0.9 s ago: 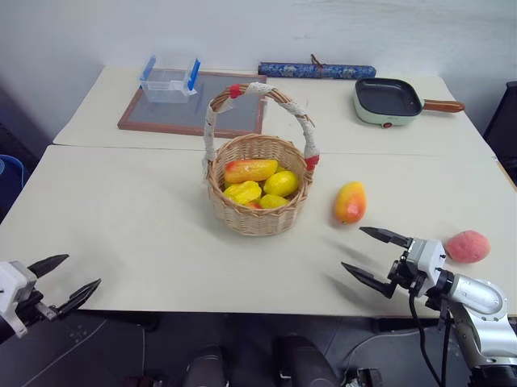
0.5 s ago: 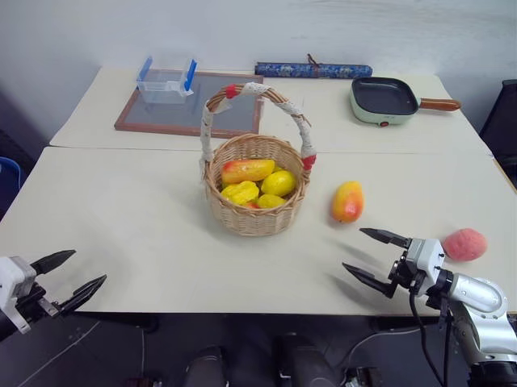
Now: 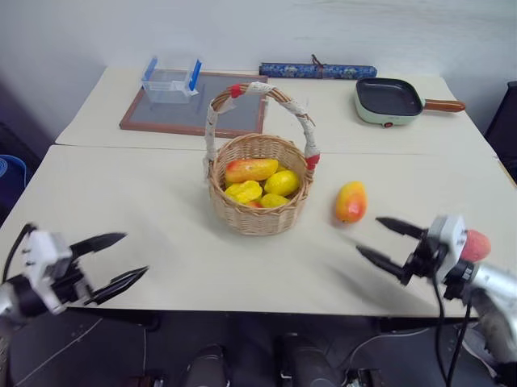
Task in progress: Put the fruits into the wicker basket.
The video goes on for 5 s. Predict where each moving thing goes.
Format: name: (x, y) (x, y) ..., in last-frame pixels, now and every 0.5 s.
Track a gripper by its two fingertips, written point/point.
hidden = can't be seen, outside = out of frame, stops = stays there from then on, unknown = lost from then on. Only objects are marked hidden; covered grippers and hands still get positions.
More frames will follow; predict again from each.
yellow-red mango: (349, 202) (349, 202) (347, 201) (341, 194) (264, 161) (274, 181) (285, 193) (286, 197) (281, 197) stops
pink peach: (466, 245) (466, 245) (466, 245) (466, 245) (466, 245) (466, 245) (466, 245) (466, 245) (466, 245) (463, 244) (421, 227)
wicker basket: (258, 174) (258, 174) (258, 174) (258, 174) (258, 174) (280, 176) (287, 179) (285, 180) (280, 180) stops
left gripper: (127, 235)/(149, 267) (198, 202)/(214, 248) (200, 199)/(216, 246) (179, 193)/(199, 237) (160, 202)/(181, 240) (178, 192)/(198, 234) (192, 190)/(207, 231) (202, 191)/(213, 232) (213, 193)/(222, 237) (214, 197)/(225, 240) (200, 198)/(214, 239)
right gripper: (375, 219)/(355, 247) (339, 188)/(336, 189) (339, 195)/(333, 203) (334, 187)/(327, 210) (260, 160)/(254, 182) (274, 157)/(261, 191) (373, 186)/(345, 219) (501, 225)/(458, 251) (506, 226)/(479, 247) (455, 232)/(443, 240) (407, 215)/(395, 229)

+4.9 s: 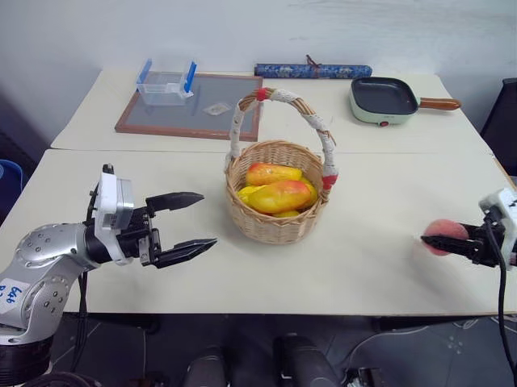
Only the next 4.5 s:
yellow-red mango: (281, 197) (281, 197) (281, 197) (281, 197) (284, 196) (303, 194) (390, 183) (428, 180) (426, 179) (423, 178)
pink peach: (446, 237) (321, 188) (259, 169) (250, 170) (251, 171) (275, 168) (377, 152) (418, 148) (414, 148) (412, 148)
wicker basket: (280, 180) (280, 180) (280, 180) (280, 180) (280, 180) (303, 176) (397, 168) (437, 166) (434, 166) (432, 165)
left gripper: (204, 197)/(217, 239) (183, 202)/(200, 239) (174, 201)/(195, 237) (168, 197)/(188, 233) (173, 197)/(191, 235) (186, 199)/(202, 239) (197, 192)/(210, 230) (200, 190)/(212, 228) (170, 217)/(186, 253) (148, 235)/(167, 270)
right gripper: (431, 226)/(420, 237) (311, 171)/(296, 198) (261, 142)/(242, 183) (318, 167)/(300, 206) (335, 177)/(324, 200) (331, 174)/(327, 180) (426, 172)/(418, 175) (476, 175)/(452, 186) (437, 209)/(412, 238) (374, 214)/(359, 255)

